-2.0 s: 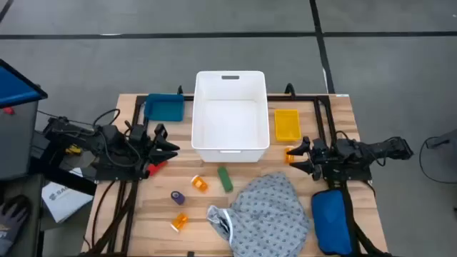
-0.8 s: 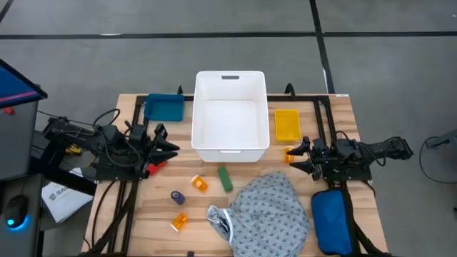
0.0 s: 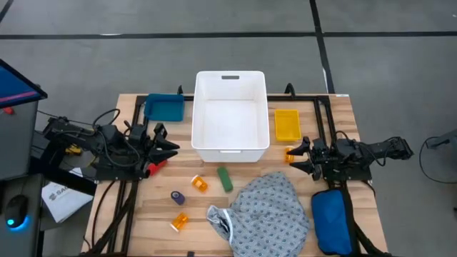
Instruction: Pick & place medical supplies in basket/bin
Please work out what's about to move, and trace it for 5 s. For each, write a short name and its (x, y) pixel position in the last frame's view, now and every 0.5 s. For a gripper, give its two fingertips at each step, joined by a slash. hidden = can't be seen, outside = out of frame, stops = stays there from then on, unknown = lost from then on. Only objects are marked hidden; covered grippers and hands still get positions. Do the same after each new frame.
robot's left gripper: (180, 147)/(178, 152) (184, 149)/(183, 154) (185, 144)/(185, 149) (198, 141)/(198, 145) (204, 140)/(204, 144) (203, 139)/(204, 143) (203, 138)/(203, 142) (202, 137)/(202, 141) (202, 135)/(202, 139) stops

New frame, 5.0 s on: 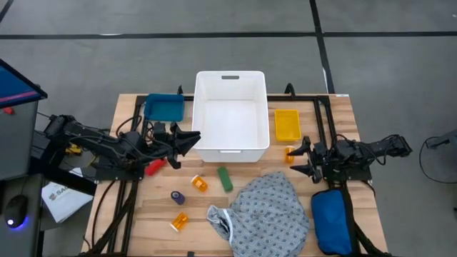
robot's left gripper: (201, 133)/(201, 136) (201, 133)/(201, 136) (201, 135)/(201, 139) (199, 135)/(198, 139) (181, 121)/(180, 126) (165, 109)/(164, 124) (164, 100)/(167, 117) (167, 115)/(168, 130) (164, 113)/(165, 129) stops
robot's right gripper: (290, 167)/(287, 155) (293, 163)/(290, 151) (292, 144)/(292, 134) (295, 139)/(293, 133) (309, 130)/(304, 123) (307, 135)/(303, 125) (297, 147)/(300, 137) (302, 153)/(313, 150) (289, 158)/(302, 157) (285, 154)/(297, 155) (283, 155)/(295, 156)

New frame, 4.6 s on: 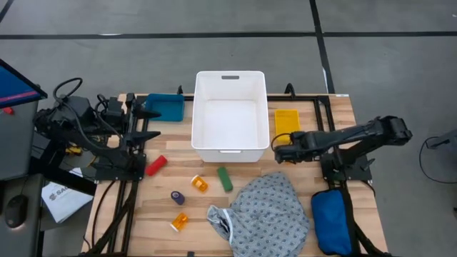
orange pill bottle with white cap: (289, 154) (289, 154) (289, 154) (288, 154) (287, 154) (285, 153) hidden hidden (285, 153) hidden (286, 168)
robot's left gripper: (165, 116)/(164, 133) (167, 116)/(166, 133) (174, 121)/(173, 138) (175, 121)/(174, 138) (174, 121)/(173, 138) (171, 119)/(170, 136) (171, 120)/(169, 138) (172, 123)/(170, 140) (172, 123)/(170, 140) (174, 124)/(171, 141) (179, 128)/(176, 145)
robot's right gripper: (286, 154)/(299, 155) (283, 155)/(295, 156) (287, 155)/(299, 156) (283, 154)/(295, 155) (277, 153)/(288, 155) (273, 151)/(283, 155) (280, 152)/(290, 156) (284, 148)/(295, 153) (286, 151)/(297, 154) (288, 162)/(299, 165) (283, 171)/(288, 159)

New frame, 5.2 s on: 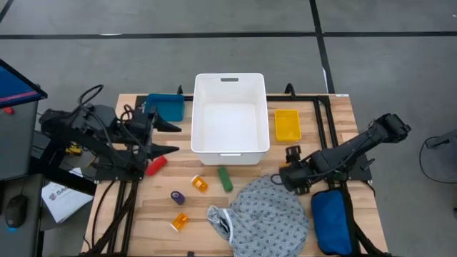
orange pill bottle with white cap: (286, 168) (285, 170) hidden hidden hidden hidden hidden hidden hidden hidden (293, 120)
robot's left gripper: (184, 131)/(182, 148) (194, 140)/(192, 157) (191, 139)/(188, 156) stops
robot's right gripper: (290, 176)/(287, 164) (289, 177)/(286, 165) (288, 176)/(284, 164) (285, 177)/(281, 166) (283, 176)/(281, 168) (284, 177)/(281, 167) (285, 174)/(283, 166) (285, 167)/(284, 159) (293, 146)/(294, 138) (292, 125)/(297, 120) (284, 111)/(291, 108)

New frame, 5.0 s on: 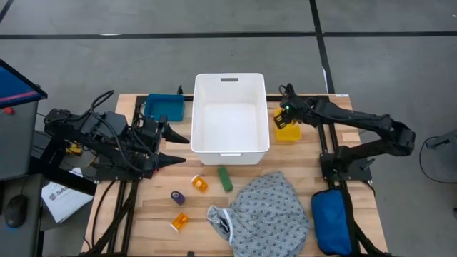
robot's left gripper: (191, 142)/(187, 159) (191, 142)/(188, 159) (191, 142)/(188, 159) (190, 142)/(188, 158) (166, 195)/(161, 210) (153, 244)/outside (167, 231)/(177, 244) (170, 216)/(182, 226) (170, 217)/(182, 227) (171, 217)/(181, 226) (172, 220)/(180, 227)
robot's right gripper: (284, 111)/(291, 108) (284, 110)/(292, 108) (282, 111)/(290, 110) (282, 107)/(290, 106) (276, 127)/(281, 125) (278, 141)/(281, 138) (279, 142)/(280, 138) (283, 141)/(284, 137) stops

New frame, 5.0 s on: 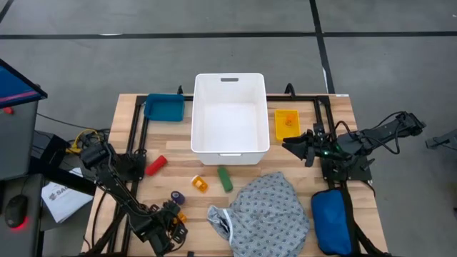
orange pill bottle with white cap: (178, 221) (182, 230) (186, 239) (193, 232) (200, 221) (207, 211) (209, 208) (210, 205) stops
robot's left gripper: (172, 220)/(180, 227) (175, 226)/(182, 232) (185, 245)/(186, 253) (207, 207)/(207, 214) (210, 209)/(208, 215) (207, 212)/(205, 216) (209, 210)/(206, 214) (210, 207)/(208, 212) stops
robot's right gripper: (282, 144)/(283, 140) (283, 145)/(283, 140) (290, 172)/(286, 162) (268, 177)/(265, 164) (244, 200)/(237, 182) (229, 209)/(219, 190) (222, 211)/(212, 193) (222, 213)/(211, 195) (221, 211)/(211, 193) (220, 208)/(210, 191) (218, 206)/(212, 195)

